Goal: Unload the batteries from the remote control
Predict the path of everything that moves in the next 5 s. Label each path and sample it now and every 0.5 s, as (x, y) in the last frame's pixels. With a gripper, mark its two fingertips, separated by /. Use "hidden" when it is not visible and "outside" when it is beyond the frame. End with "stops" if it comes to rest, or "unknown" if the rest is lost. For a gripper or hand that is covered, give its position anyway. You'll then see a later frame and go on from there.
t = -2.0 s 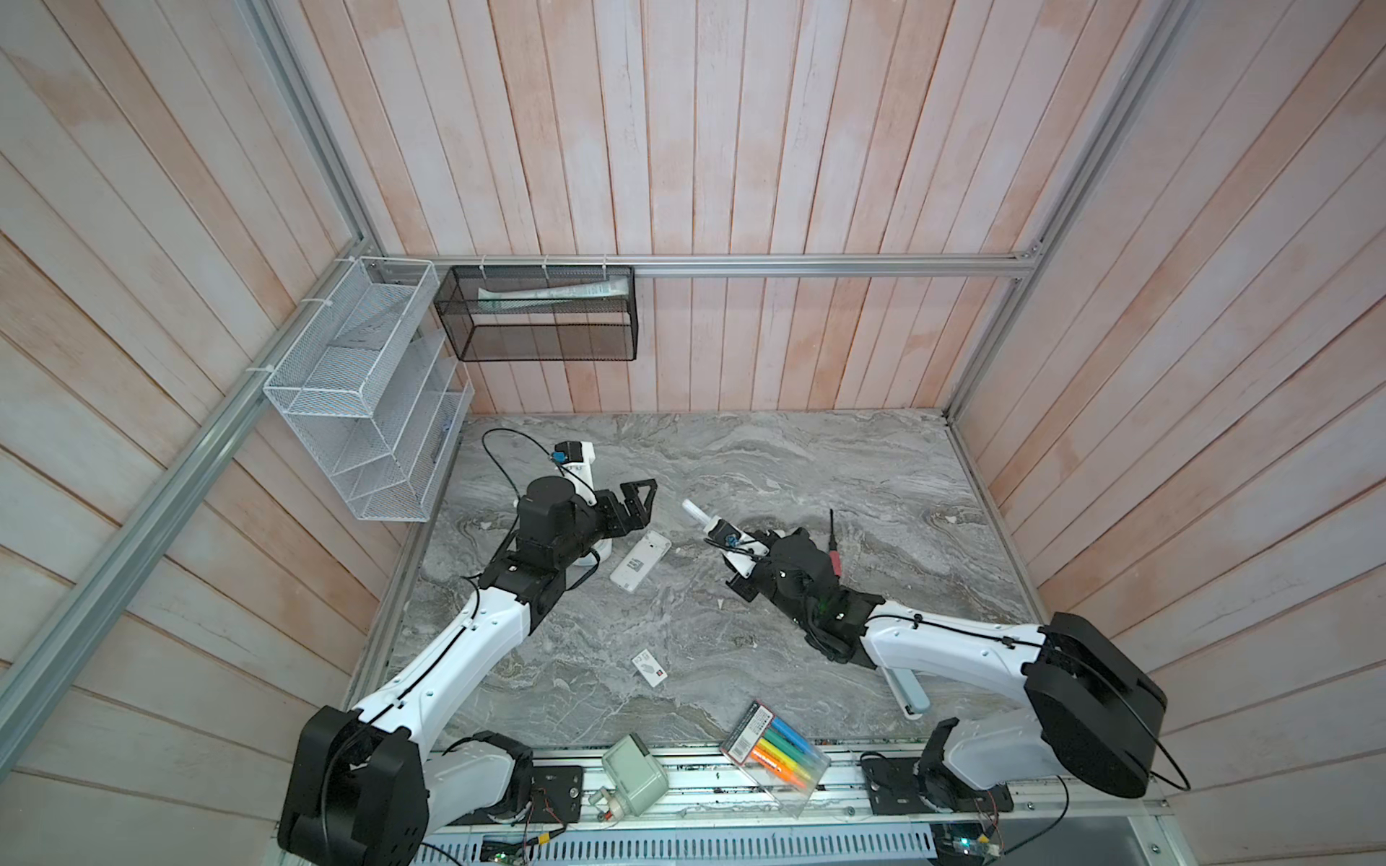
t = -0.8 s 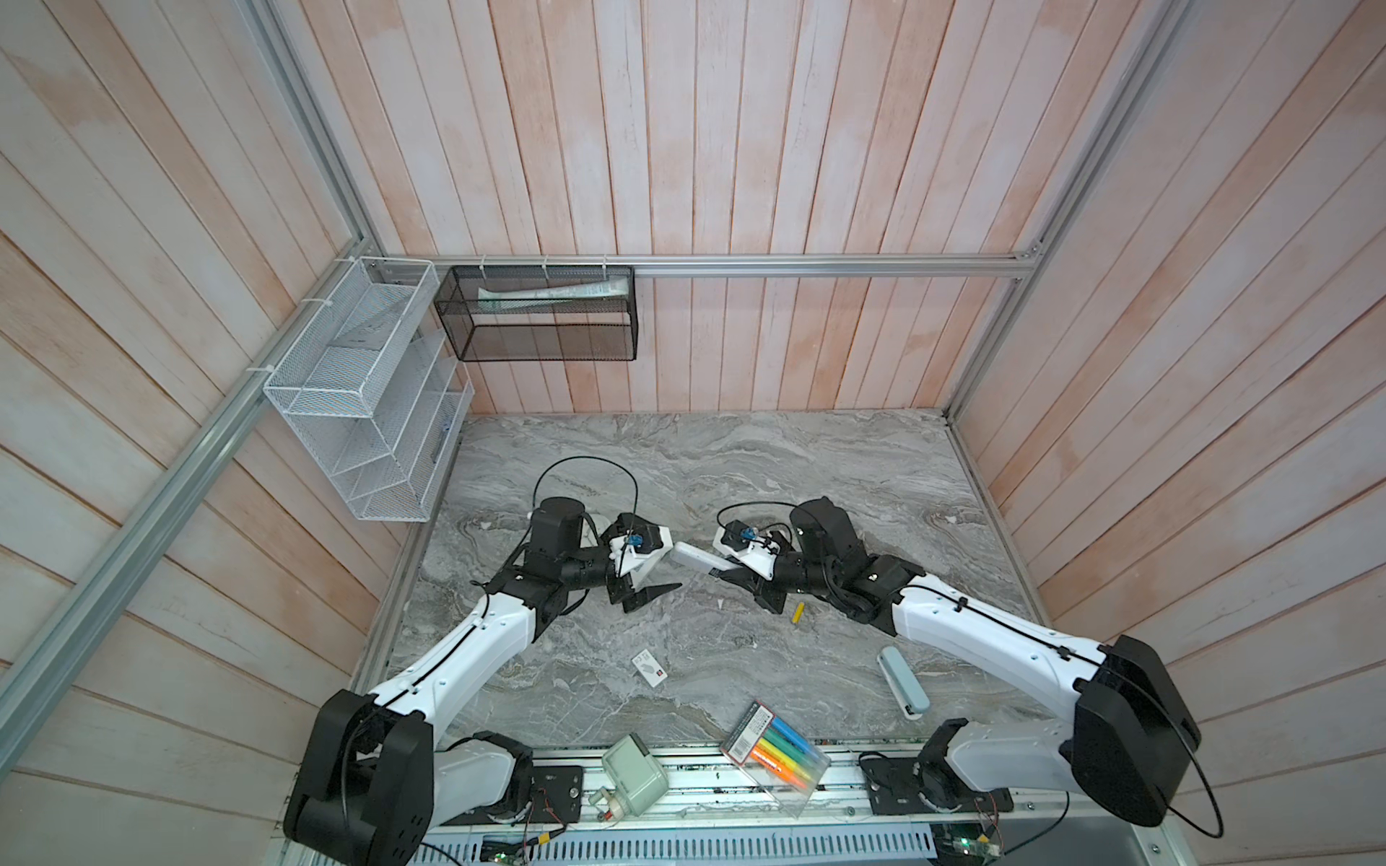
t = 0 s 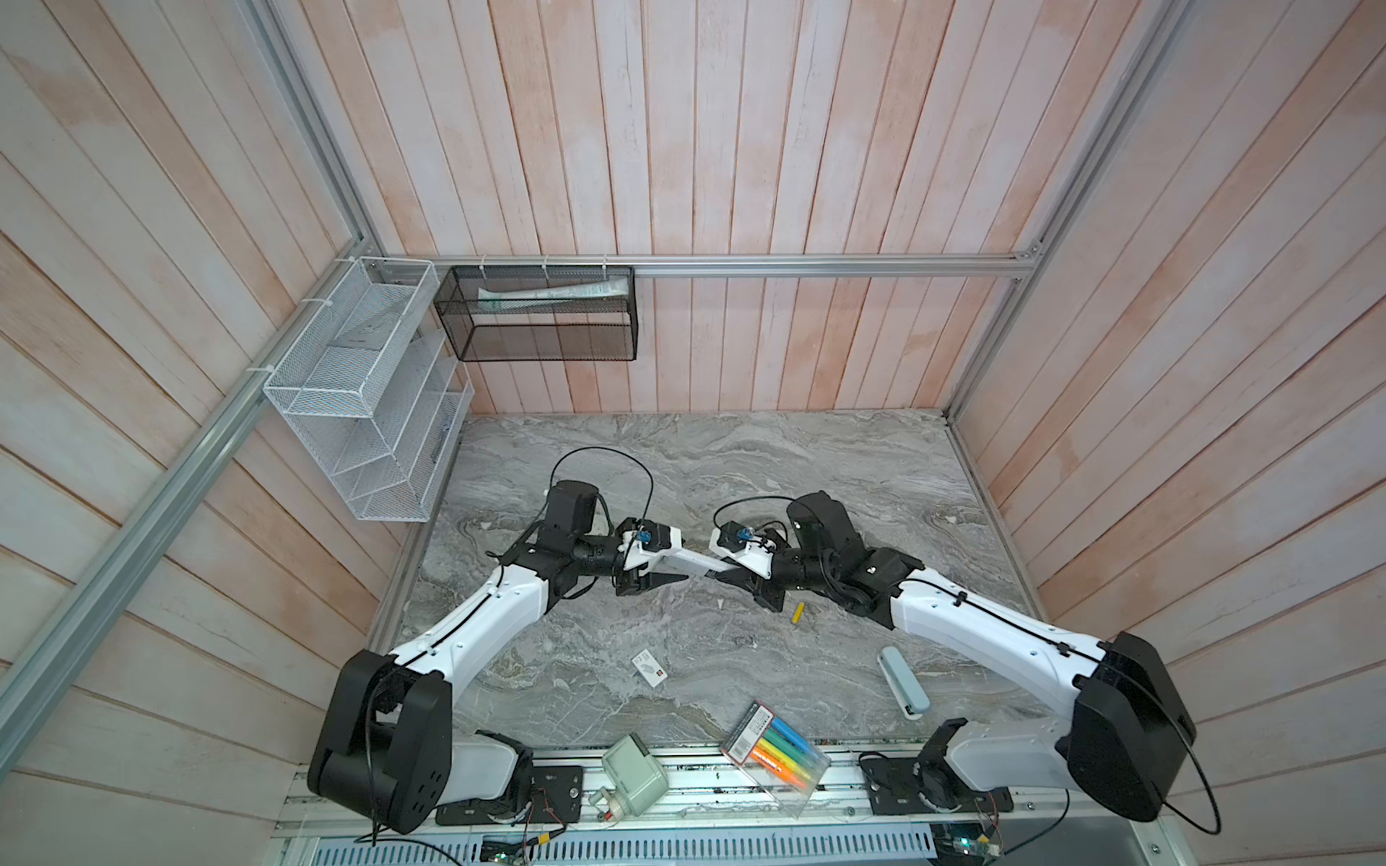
right gripper: (706, 574)/(715, 559) (704, 577)/(713, 561) (710, 577)/(719, 558) (729, 566)/(738, 542) (747, 555)/(758, 527) (749, 550)/(759, 521) (734, 556)/(749, 530) (728, 555)/(742, 539) stops

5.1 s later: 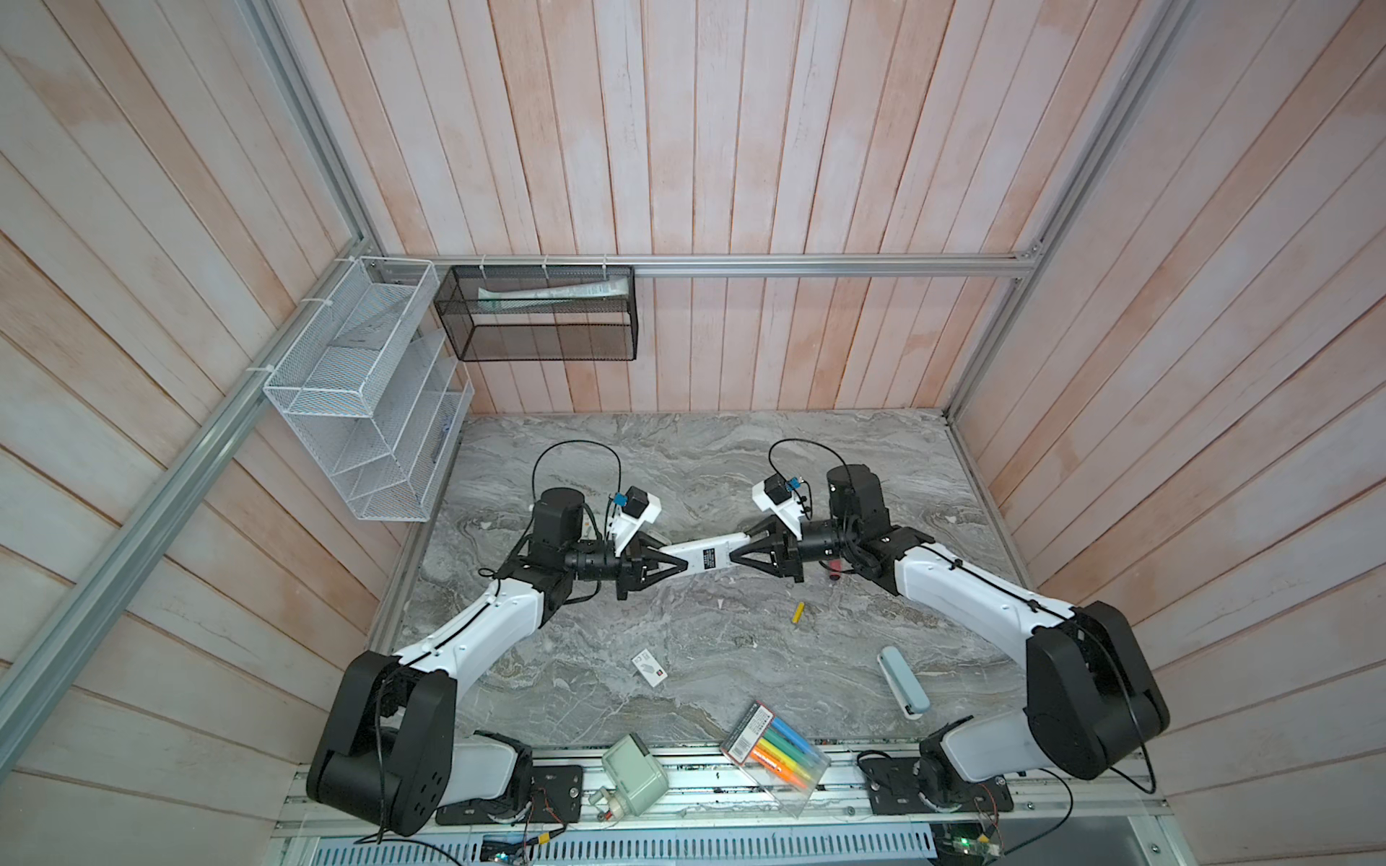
white remote control with yellow batteries: (706, 554) (703, 549) (702, 551) (702, 552) (704, 552) (701, 546) (698, 540) (694, 538) (686, 541) stops
small white battery cover: (736, 546) (733, 539) (732, 539) (732, 539) (732, 539) (731, 532) (712, 507) (686, 482) (671, 488) (656, 494) (652, 496)
right gripper: (730, 556)/(741, 541) (727, 547)/(741, 529) (725, 546)/(738, 533) (725, 547)/(736, 534) (725, 546)/(736, 531) (724, 540)/(734, 527) (725, 532)/(734, 523) (725, 531)/(735, 524) (721, 543)/(737, 533) (718, 555)/(740, 543) (708, 580)/(722, 544)

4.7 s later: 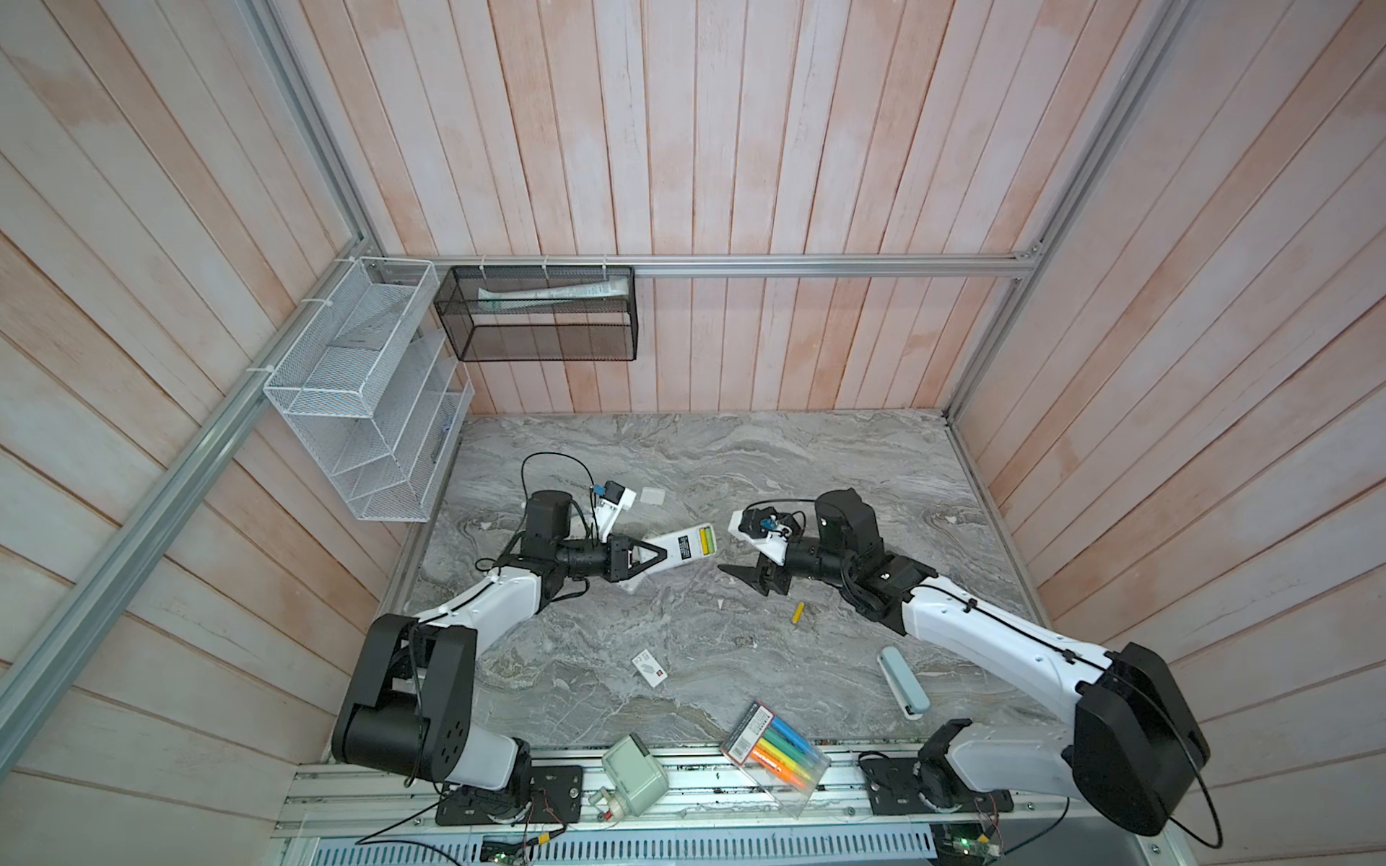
white remote control with yellow batteries: (676, 546) (693, 556) (698, 561) (700, 565) (702, 577) (703, 588) (695, 589) (701, 587) stops
left gripper: (667, 554)/(663, 548) (682, 563)/(678, 556) (686, 567)/(682, 560) (686, 570)/(684, 560) (682, 567)/(689, 551) (653, 536)/(646, 527) (630, 517)/(598, 515) stops
right gripper: (717, 567)/(736, 546) (701, 588)/(712, 542) (693, 589)/(702, 543) (689, 585)/(697, 549) (693, 589)/(698, 566) (699, 605)/(704, 581) (691, 611)/(700, 589) (697, 604)/(708, 585) (700, 593)/(717, 576) stops

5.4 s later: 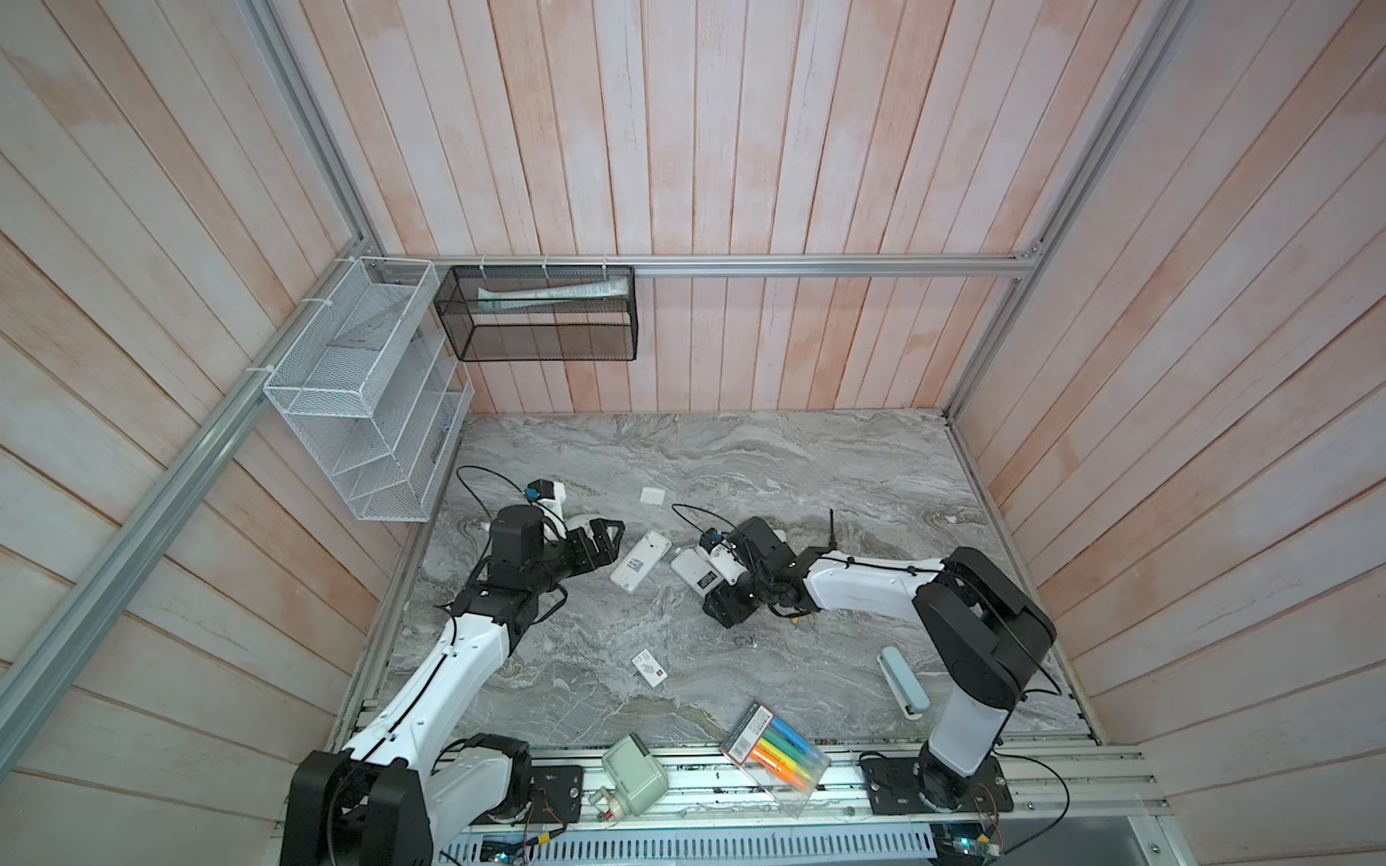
red-handled screwdriver: (834, 546) (834, 546) (834, 546) (834, 546) (834, 546) (833, 544) (821, 542) (780, 539) (717, 546) (709, 550) (701, 554)
left gripper: (626, 522)/(596, 520) (627, 524)/(598, 520) (630, 524)/(600, 520) (647, 526)/(618, 518) (662, 527)/(633, 516) (665, 526)/(636, 515) (669, 526)/(639, 515) (675, 523)/(644, 513) (680, 513)/(649, 503) (681, 514)/(658, 509) (682, 515)/(667, 514)
right gripper: (704, 606)/(721, 589) (707, 607)/(730, 593) (732, 578)/(745, 565) (783, 572)/(799, 566) (824, 567)/(841, 567) (826, 567)/(840, 567) (819, 567)/(832, 566) (786, 569)/(799, 564) (732, 574)/(743, 568) (722, 576)/(733, 569) (712, 578)/(723, 571)

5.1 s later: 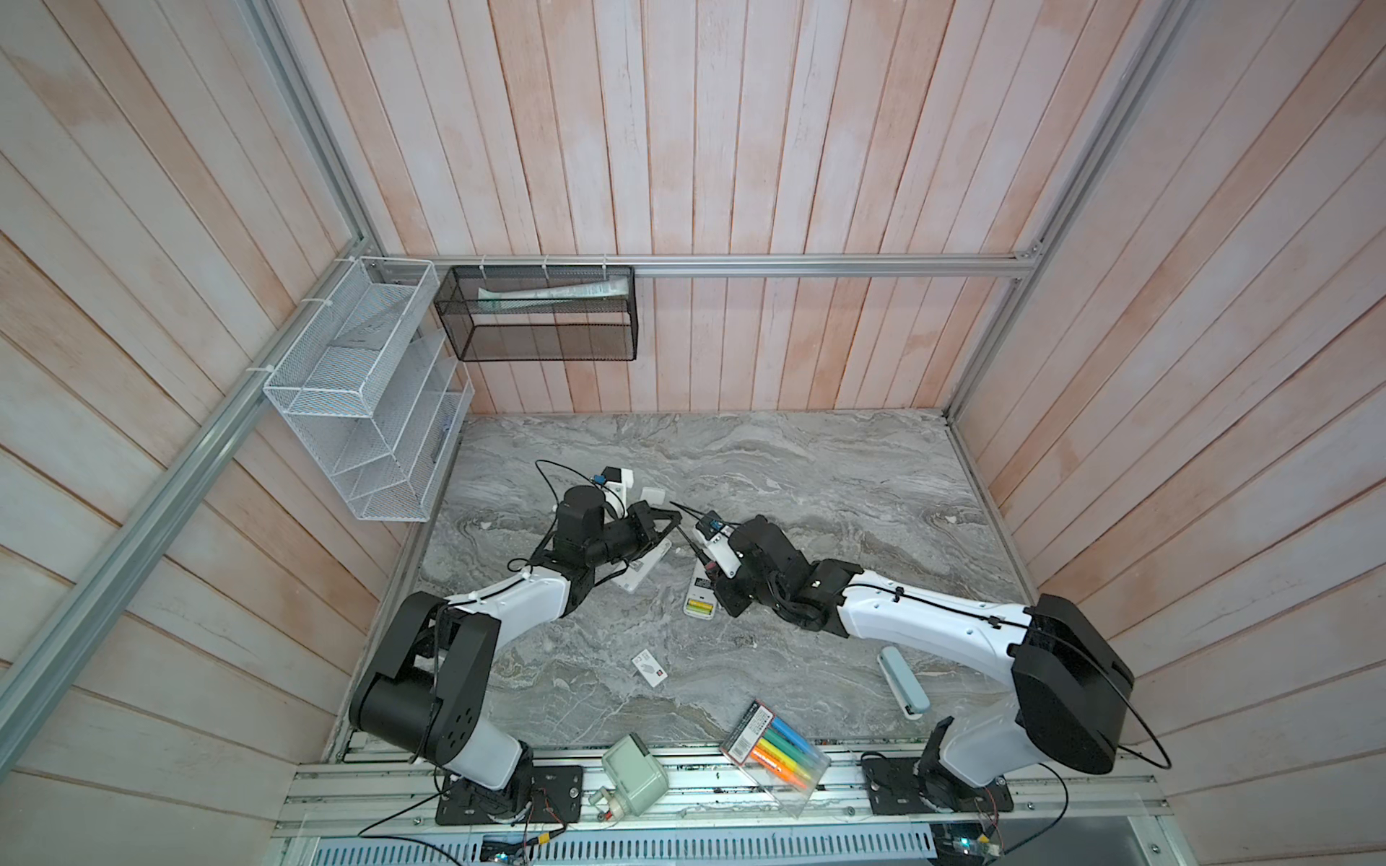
red-handled screwdriver: (700, 554) (696, 556) (691, 549) (687, 539) (689, 536) (692, 535) (722, 538) (756, 551) (772, 556) stops
left gripper: (682, 515)/(669, 515) (674, 518)/(666, 521) (665, 514)/(659, 521) (656, 507)/(652, 517) (656, 507)/(652, 517) (658, 505)/(653, 520) (674, 502)/(654, 497) (710, 523)/(694, 507) (731, 556)/(722, 535) (731, 573)/(704, 561) (722, 576)/(690, 571)
right gripper: (710, 578)/(721, 572) (718, 580)/(732, 572) (716, 575)/(734, 564) (706, 565)/(729, 550) (700, 554)/(718, 533) (704, 550)/(717, 535) (735, 556)/(746, 544) (768, 570)/(779, 561) (783, 576)/(793, 567) stops

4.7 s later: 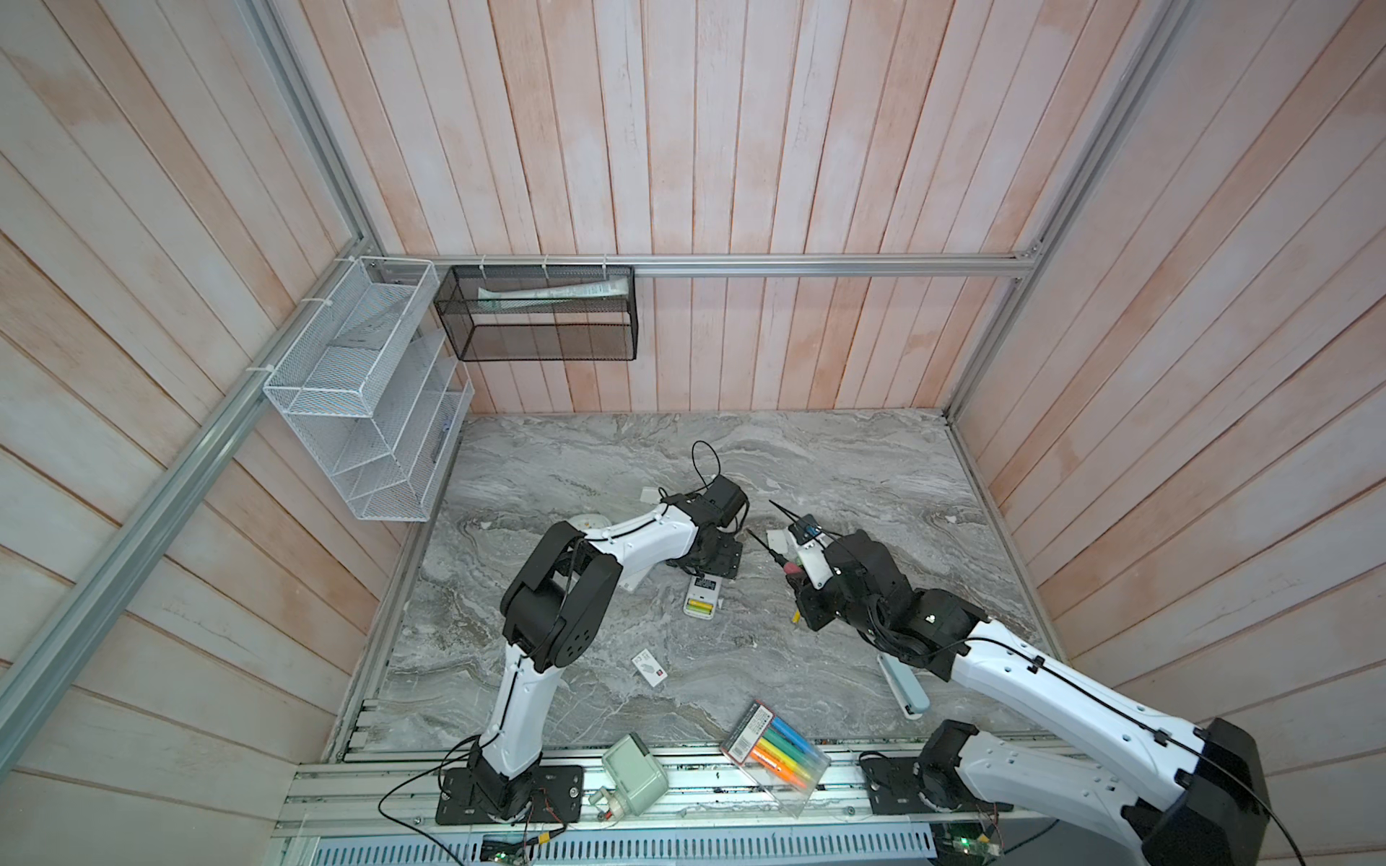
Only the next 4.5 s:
red-handled screwdriver: (777, 556) (773, 558) (765, 574) (737, 603) (723, 614) stops
left gripper: (730, 576)/(693, 569) (717, 576)/(686, 572) (703, 581)/(671, 576) stops
right gripper: (786, 576)/(797, 567) (782, 575)/(792, 566) (776, 588)/(784, 577) (752, 614)/(758, 603) (738, 625)/(743, 612) stops

